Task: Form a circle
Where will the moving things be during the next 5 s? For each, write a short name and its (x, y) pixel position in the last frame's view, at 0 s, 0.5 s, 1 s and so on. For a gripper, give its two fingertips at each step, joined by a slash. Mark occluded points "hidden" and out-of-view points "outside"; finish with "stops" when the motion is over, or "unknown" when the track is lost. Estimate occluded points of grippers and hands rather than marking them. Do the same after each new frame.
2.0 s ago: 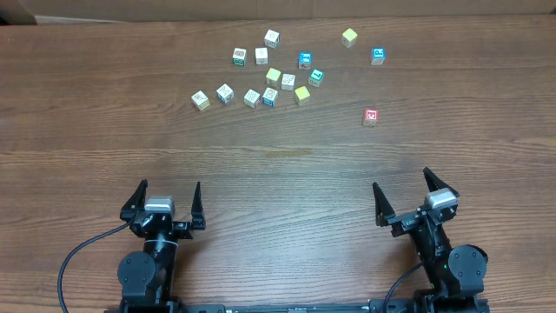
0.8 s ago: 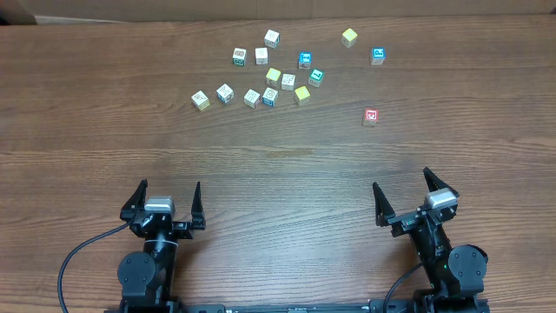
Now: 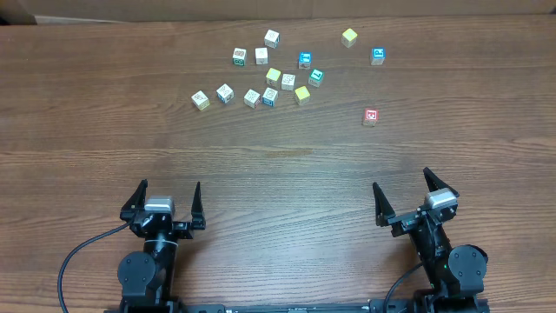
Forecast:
robot's left gripper: (147, 182)/(195, 185) (147, 182)/(195, 185) (147, 182)/(195, 185) (147, 182)/(195, 185) (147, 182)/(195, 185) (147, 182)/(195, 185) (147, 182)/(195, 185) (141, 176)/(192, 179) (117, 133)/(178, 140) (132, 50)/(188, 55) (169, 14)/(213, 15)

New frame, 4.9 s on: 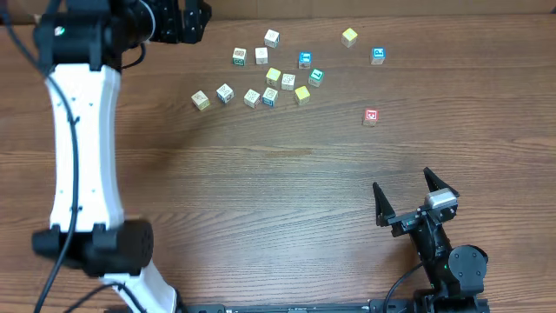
robot's left gripper: (160, 8)/(208, 10) (208, 35)/(222, 34) (254, 56)/(282, 61) (255, 66)/(282, 72) (259, 62)/(279, 67) (265, 69)/(283, 74) (268, 71)/(282, 74) (268, 74)/(280, 77) (270, 72)/(279, 74) (267, 55)/(274, 57) (220, 70)/(229, 71)

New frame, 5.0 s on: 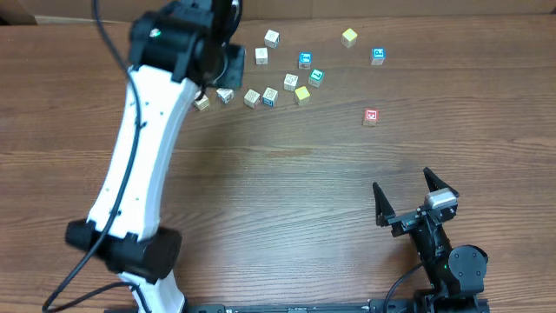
yellow-topped wooden block: hidden (211, 129) (215, 157) hidden hidden hidden hidden hidden (214, 159) hidden hidden
robot's left gripper: (220, 70)/(229, 71) (209, 120)/(217, 121) (213, 151)/(220, 152) (204, 159)/(223, 164) (206, 162)/(218, 165) (210, 157)/(217, 160) (209, 157)/(218, 161) (202, 154)/(225, 164) (210, 89)/(240, 97) (244, 47)/(268, 49) (273, 83)/(297, 91)

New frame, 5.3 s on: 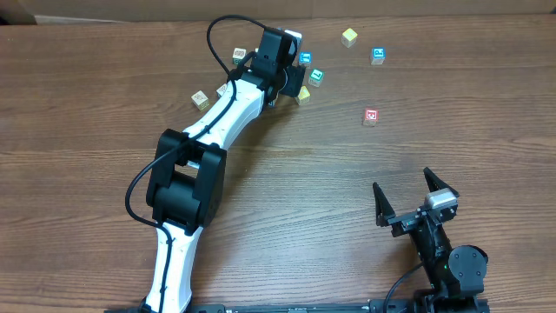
robot's left gripper: (278, 69)/(300, 75) (281, 73)/(302, 78) (288, 73)/(296, 75) (288, 63)/(295, 65) (256, 48)/(266, 50) (245, 115)/(253, 117) (245, 140)/(252, 143) (246, 145)/(252, 147) (240, 145)/(248, 148) (237, 143)/(251, 149) (236, 144)/(246, 148)

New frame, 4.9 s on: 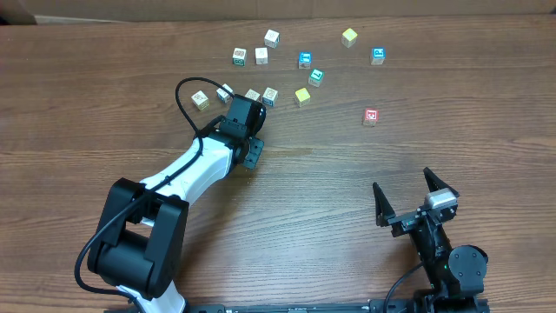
robot's left gripper: (237, 144)/(247, 148) (232, 143)/(242, 147) (230, 145)/(240, 150) (227, 145)/(242, 151) (229, 141)/(243, 147) (233, 141)/(240, 143) (236, 136)/(240, 137) (230, 137)/(245, 142) (228, 147)/(242, 152) (227, 148)/(242, 155) (229, 151)/(239, 156)

